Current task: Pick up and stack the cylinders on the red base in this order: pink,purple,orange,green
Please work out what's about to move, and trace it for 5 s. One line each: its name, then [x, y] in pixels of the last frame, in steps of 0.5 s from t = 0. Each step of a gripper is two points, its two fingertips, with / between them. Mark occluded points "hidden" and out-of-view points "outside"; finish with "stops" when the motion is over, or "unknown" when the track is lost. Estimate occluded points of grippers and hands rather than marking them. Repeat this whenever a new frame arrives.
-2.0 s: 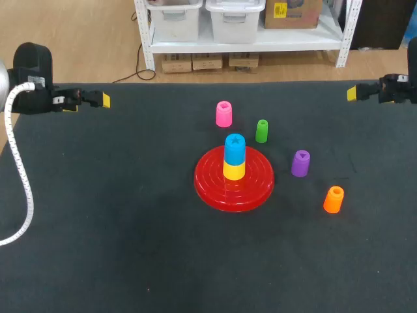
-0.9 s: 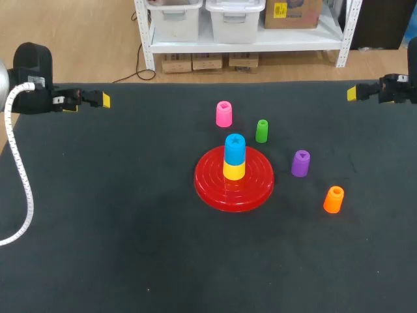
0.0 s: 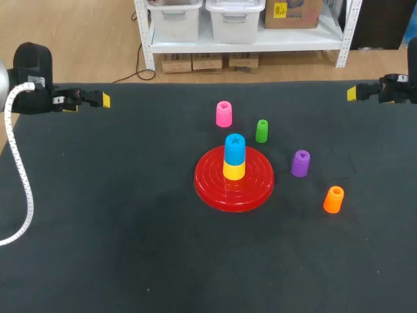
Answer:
robot's left gripper: [77, 108]/[107, 104] [80, 99]/[109, 102] [94, 97]/[112, 117] [111, 99]/[123, 121] [114, 100]/[125, 125] [109, 99]/[121, 122] stops

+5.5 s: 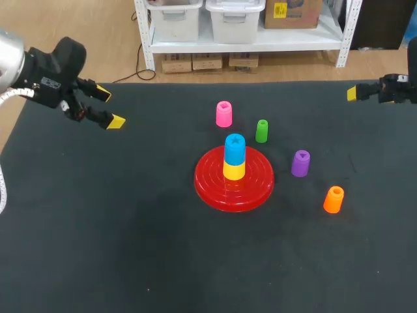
robot's right gripper: [350, 97]/[379, 99] [350, 97]/[379, 99] [316, 86]/[347, 82] [263, 86]/[292, 75] [229, 96]/[257, 82] [217, 103]/[243, 88] [217, 104]/[243, 89] [213, 110]/[239, 95] [213, 110]/[239, 97] [218, 110]/[232, 102] [221, 111]/[232, 105]

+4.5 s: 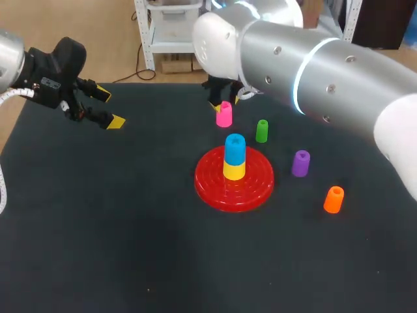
pink cylinder: [224, 114] [224, 114] [222, 108] [219, 92] [227, 103] [238, 122] [239, 129] [234, 129] [236, 130] [235, 132] [234, 135]
robot's right gripper: [218, 110]/[232, 102] [221, 111]/[232, 105] [219, 104]/[230, 99] [216, 83]/[225, 76] [229, 111]/[237, 102] [247, 124]/[254, 114] [236, 124]/[244, 114] [236, 126]/[244, 116] [239, 125]/[246, 115] [236, 128]/[244, 118] [236, 133]/[243, 123]

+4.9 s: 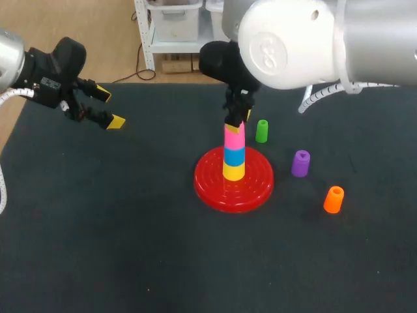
purple cylinder: [300, 164] [300, 164] [300, 164] [300, 164] [300, 164] [300, 164] [300, 164] [300, 163] [297, 156] [283, 125] [251, 96]
robot's right gripper: [235, 130]/[242, 120] [233, 137]/[241, 126] [225, 133]/[241, 116] [257, 120]/[284, 100] [293, 141]/[324, 126] [292, 161]/[324, 148] [292, 157]/[315, 148] [293, 162]/[315, 152] [298, 156]/[308, 151] [287, 116]/[298, 111] [242, 91]/[251, 83]

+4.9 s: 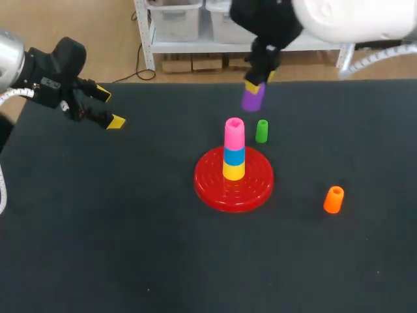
purple cylinder: [253, 96] [241, 97] [231, 99] [230, 104] [230, 109] [233, 113] [235, 117] stops
robot's right gripper: [254, 90]/[262, 82] [232, 92]/[240, 84] [233, 93]/[241, 85] [229, 97]/[236, 88] [230, 103]/[237, 94] [234, 111]/[241, 102] [233, 112]/[240, 103] [235, 115]/[243, 106] [227, 89]/[247, 65] [283, 109]/[307, 79] [318, 153]/[336, 121]

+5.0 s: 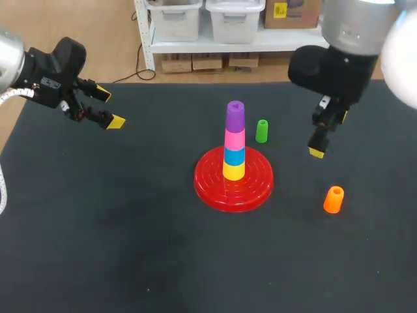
orange cylinder: [334, 200] [334, 200] [334, 200] [334, 200] [334, 200] [334, 200] [334, 200] [331, 183] [297, 126] [263, 95] [243, 95]
robot's right gripper: [318, 153]/[336, 121] [325, 167]/[341, 136] [317, 185]/[335, 157] [319, 188]/[336, 161] [319, 191]/[338, 165] [329, 204]/[351, 179] [333, 198]/[346, 185] [337, 195]/[343, 187] [304, 121]/[312, 114] [247, 74]/[253, 66] [234, 85]/[240, 76]

